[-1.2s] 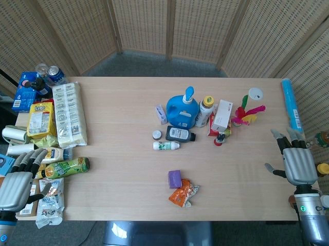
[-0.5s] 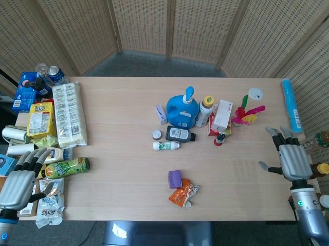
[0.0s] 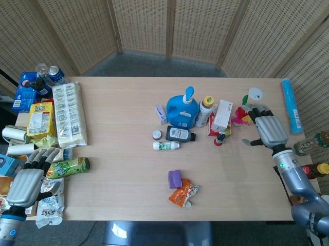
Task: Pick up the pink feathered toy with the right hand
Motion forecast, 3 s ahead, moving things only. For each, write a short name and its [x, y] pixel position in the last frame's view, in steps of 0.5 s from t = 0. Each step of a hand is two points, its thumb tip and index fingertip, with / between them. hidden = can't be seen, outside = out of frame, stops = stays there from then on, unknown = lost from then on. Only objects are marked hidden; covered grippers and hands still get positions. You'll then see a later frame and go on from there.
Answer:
pink feathered shuttlecock toy: [245, 114] [245, 114] [247, 113] [251, 116] [254, 121] [267, 122] [267, 116]
right robot hand: [243, 140]/[243, 106] [236, 130]/[233, 99] [235, 127]/[230, 99] [240, 128]/[235, 105] [247, 131]/[244, 114] [253, 128]/[251, 111] [252, 125]/[251, 106]

